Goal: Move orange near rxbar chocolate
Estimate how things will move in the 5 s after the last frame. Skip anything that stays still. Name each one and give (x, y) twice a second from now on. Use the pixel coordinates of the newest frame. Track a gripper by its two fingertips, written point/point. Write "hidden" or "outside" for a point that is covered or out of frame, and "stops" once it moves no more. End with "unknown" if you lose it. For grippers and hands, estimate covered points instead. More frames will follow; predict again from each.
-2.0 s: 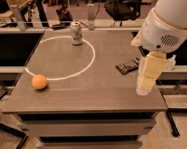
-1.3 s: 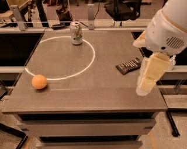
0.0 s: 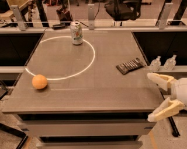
white and yellow robot gripper: (150, 119)/(148, 75) (157, 117)/(154, 71) (164, 114)/(159, 67) (155, 123)/(152, 70) (146, 132)/(145, 74) (133, 137)/(137, 76) (112, 136)/(125, 75) (77, 133)/(104, 75) (59, 133)/(92, 76) (41, 131)/(80, 76) (24, 125)/(65, 75)

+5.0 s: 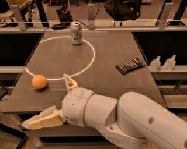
orange: (39, 82) (39, 82) (39, 82) (39, 82) (39, 82) (39, 82) (39, 82) (38, 82) (40, 81) (46, 80) (52, 80)
white and yellow robot gripper: (24, 125)/(65, 75) (16, 118)/(57, 73) (9, 113)/(52, 71) (6, 108)/(50, 71) (8, 103)/(50, 70) (11, 99)/(50, 68) (15, 93)/(45, 68) (21, 86)/(39, 70) (27, 83)/(39, 71) (34, 82)/(43, 71) (41, 81)/(49, 71)

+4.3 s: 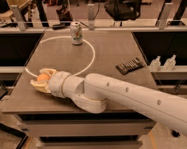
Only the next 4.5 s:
orange: (44, 80) (50, 80) (57, 80) (63, 78) (68, 75) (73, 71) (86, 70) (104, 70) (112, 66) (115, 61)
white and yellow robot gripper: (32, 82)/(41, 71) (38, 81)/(47, 71) (45, 81)/(53, 70) (51, 79)/(59, 69) (55, 76)/(64, 64) (59, 72)/(69, 60) (73, 70)/(85, 59) (91, 70)/(105, 60) (100, 65)/(114, 57) (104, 60)/(118, 52)

